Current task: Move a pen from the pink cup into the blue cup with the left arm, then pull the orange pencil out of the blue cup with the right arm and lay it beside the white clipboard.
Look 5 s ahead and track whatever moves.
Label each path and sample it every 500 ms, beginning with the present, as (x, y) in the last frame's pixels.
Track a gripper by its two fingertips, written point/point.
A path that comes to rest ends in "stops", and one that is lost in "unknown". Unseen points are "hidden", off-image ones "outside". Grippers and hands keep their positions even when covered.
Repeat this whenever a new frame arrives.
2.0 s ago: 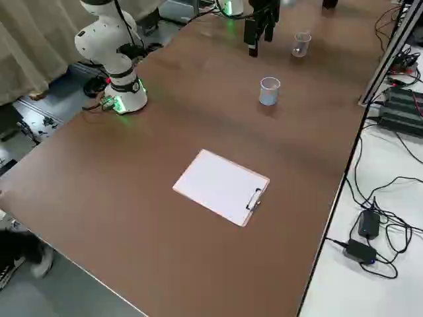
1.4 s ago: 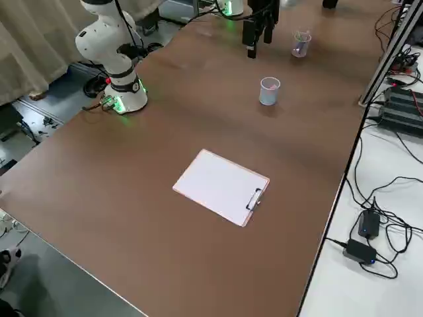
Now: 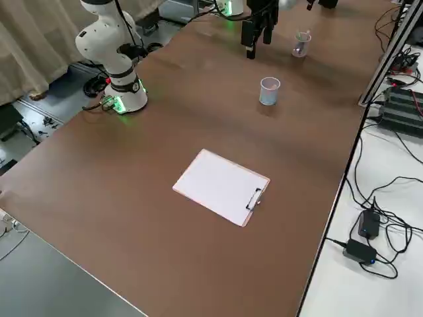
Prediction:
blue pen: (301, 42) (301, 42) (301, 42) (301, 43) (301, 43) (302, 42) (304, 40) (302, 36) (296, 30) (289, 34) (280, 50)
right gripper: (309, 10)/(317, 1) (306, 22)/(314, 16) (303, 34)/(311, 30) (302, 39)/(309, 37) (304, 40)/(307, 38) (305, 38)/(308, 36) (307, 35)/(310, 33) (306, 30)/(309, 27) (301, 22)/(304, 20) (293, 24)/(297, 22) (283, 39)/(287, 37)

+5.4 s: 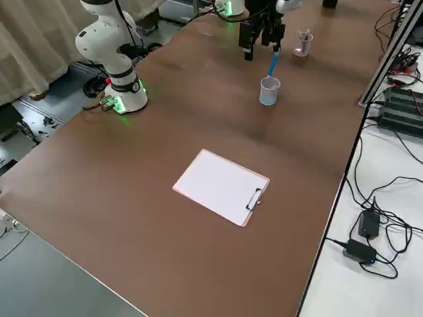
blue pen: (273, 63) (270, 76) (267, 89) stops
left gripper: (249, 60)/(265, 46) (249, 60)/(266, 45) (249, 59)/(266, 45) (255, 56)/(269, 41) (268, 62)/(280, 45) (279, 72)/(288, 56) (281, 81)/(288, 67) (283, 90)/(288, 77) (280, 90)/(284, 81) (277, 91)/(280, 85) (277, 89)/(279, 85)
right gripper: (275, 52)/(279, 50) (274, 53)/(281, 50) (274, 54)/(283, 50) (279, 48)/(289, 42) outside outside outside outside outside outside outside

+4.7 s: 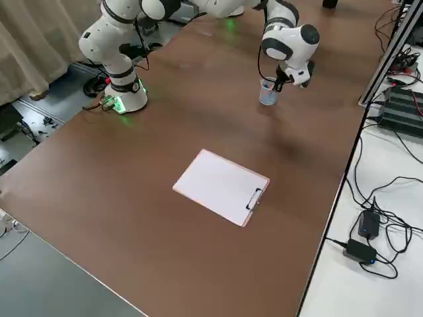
orange pencil: (270, 92) (270, 87) (271, 83) (267, 83) (254, 89) (241, 96) (239, 110) (240, 127) (240, 141) (242, 148) (243, 153)
left gripper: (276, 91)/(278, 87) (277, 87)/(279, 83) (278, 84)/(280, 80) (274, 84)/(276, 80) (262, 90)/(264, 86) (251, 96)/(253, 92) (250, 111)/(252, 107) (251, 129)/(253, 125) (253, 145)/(255, 141) (257, 152)/(259, 147) (262, 153)/(264, 147)

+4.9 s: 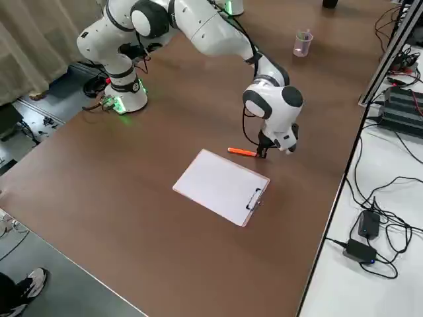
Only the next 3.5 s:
left gripper: (260, 158)/(262, 153) (266, 135)/(271, 124) (272, 113)/(280, 96) (265, 87)/(277, 70) (254, 60)/(271, 44) (250, 49)/(270, 34) stops

